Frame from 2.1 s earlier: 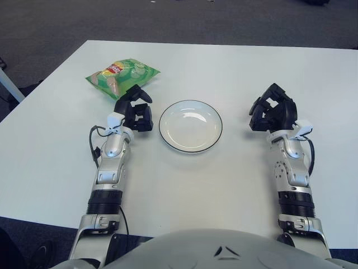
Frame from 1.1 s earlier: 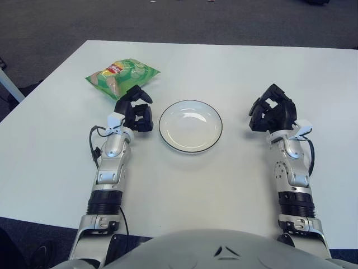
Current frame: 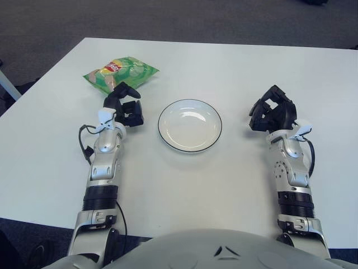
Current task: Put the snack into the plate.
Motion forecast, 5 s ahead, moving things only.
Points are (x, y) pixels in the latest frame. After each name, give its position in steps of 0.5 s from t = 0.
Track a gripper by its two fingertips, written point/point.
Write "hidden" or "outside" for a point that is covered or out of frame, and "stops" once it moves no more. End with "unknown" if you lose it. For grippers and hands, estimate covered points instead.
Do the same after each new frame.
green chip bag: (120, 76) (112, 76) (112, 76) (112, 76) (111, 76) (109, 77) (108, 77) (107, 78) (107, 78) (106, 80) (105, 81)
left gripper: (138, 101)/(140, 98) (131, 77)/(133, 73) (124, 52)/(125, 47) (124, 49)/(123, 40) (125, 58)/(123, 44) (126, 67)/(122, 47) (125, 72)/(121, 50) (125, 75)/(118, 56) (125, 79)/(115, 63) (127, 85)/(115, 70) (129, 90)/(116, 75)

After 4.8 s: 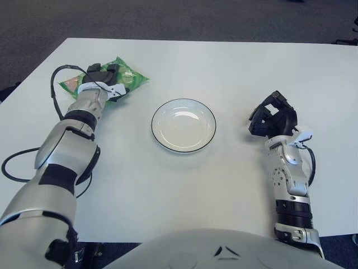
green chip bag: (105, 81) (105, 81) (105, 81) (107, 80) (117, 77) (131, 71) (148, 65) (165, 69) (180, 78) (186, 94) (187, 108)
left gripper: (129, 90)/(115, 74) (129, 91)/(117, 75) (126, 90)/(118, 76) (125, 89)/(121, 74) (131, 87)/(136, 70) (143, 81)/(151, 64) (157, 75)/(167, 60) (168, 80)/(182, 67) (178, 90)/(194, 78) (182, 104)/(200, 94) (181, 115)/(200, 109)

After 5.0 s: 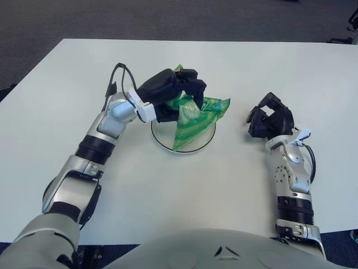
green chip bag: (187, 108) (186, 115) (186, 119) (186, 118) (185, 117) (186, 117) (187, 119) stops
left gripper: (181, 115)/(200, 109) (182, 121)/(200, 115) (184, 125)/(201, 120) (185, 128)/(202, 121) (184, 136)/(207, 118) (179, 142)/(211, 115) (174, 147)/(216, 113) (172, 148)/(221, 105) (166, 140)/(219, 87) (158, 127)/(208, 66) (153, 117)/(197, 52)

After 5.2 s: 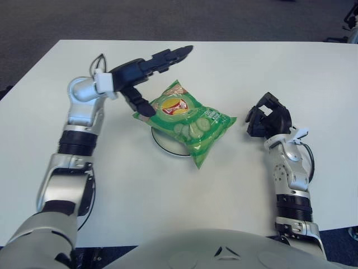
left gripper: (153, 115)/(193, 47) (137, 99)/(161, 67) (125, 91)/(136, 84) (120, 91)/(125, 89) (118, 90)/(119, 86) (119, 92)/(121, 87) (124, 95)/(126, 91) (131, 99)/(133, 95) (134, 101)/(136, 97) stops

